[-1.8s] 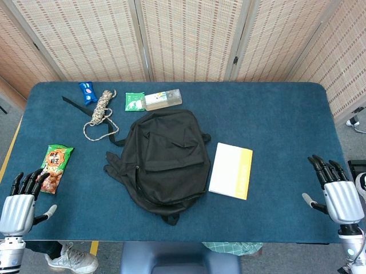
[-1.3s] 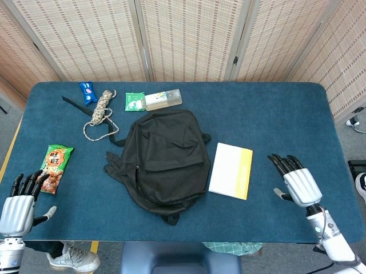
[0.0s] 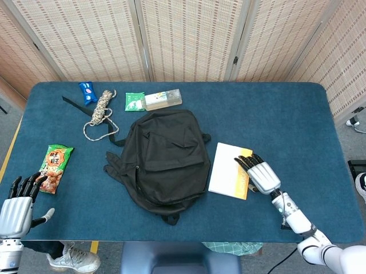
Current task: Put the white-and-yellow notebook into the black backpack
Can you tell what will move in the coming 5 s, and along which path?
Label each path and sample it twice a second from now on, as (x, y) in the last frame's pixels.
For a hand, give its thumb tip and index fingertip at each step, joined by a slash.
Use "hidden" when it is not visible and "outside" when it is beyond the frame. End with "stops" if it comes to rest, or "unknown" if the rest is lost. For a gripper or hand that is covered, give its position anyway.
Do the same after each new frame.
white-and-yellow notebook: (230, 171) (228, 168) (221, 162) (220, 162) (219, 161) (218, 160) (223, 160) (234, 154) (245, 139) (255, 137) (257, 139)
left robot hand: (54, 209)/(47, 177) (53, 209)/(46, 177) (54, 209)/(46, 177) (53, 210)/(45, 178) (53, 210)/(46, 178) (53, 210)/(46, 178) (60, 205)/(55, 175) (86, 192)/(90, 164) (119, 189)/(129, 163) (144, 204)/(157, 180) (156, 207)/(169, 183)
right robot hand: (248, 185)/(234, 159) (243, 182)/(232, 159) (235, 176)/(226, 155) (228, 179)/(215, 158) (224, 175)/(212, 158) (224, 174)/(219, 167) (229, 174)/(225, 169) (242, 169)/(239, 163) (261, 162)/(257, 152) (271, 162)/(266, 151) (272, 163)/(268, 152)

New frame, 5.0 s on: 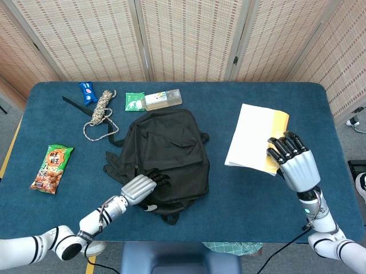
white-and-yellow notebook: (257, 139) (257, 140) (252, 143) (236, 161) (212, 188) (185, 194) (169, 183) (162, 170) (162, 162) stops
left robot hand: (156, 207)/(169, 183) (162, 200)/(171, 183) (158, 182)/(164, 176) (148, 155)/(155, 152) (141, 134)/(146, 130) (141, 125)/(145, 121) (140, 123)/(144, 119) (139, 122)/(143, 118) (138, 122)/(142, 118) stops
right robot hand: (272, 163)/(268, 152) (272, 163)/(268, 153) (269, 167)/(265, 157) (258, 184)/(253, 175) (237, 204)/(231, 197) (206, 203)/(201, 198) (184, 190)/(180, 186) (170, 179)/(168, 174) (166, 172)/(161, 166) (163, 169)/(154, 158) (167, 172)/(154, 155)

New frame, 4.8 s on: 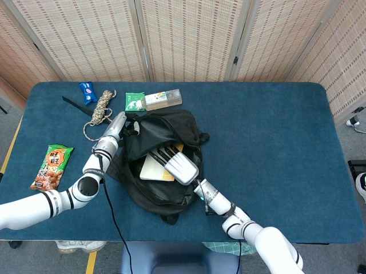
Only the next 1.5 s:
left robot hand: (136, 123)/(140, 119) (139, 127)/(143, 123) (144, 144)/(145, 131) (119, 150)/(119, 132)
right robot hand: (161, 170)/(149, 152) (174, 176)/(161, 158) (231, 187)/(217, 163) (269, 183)/(261, 154)

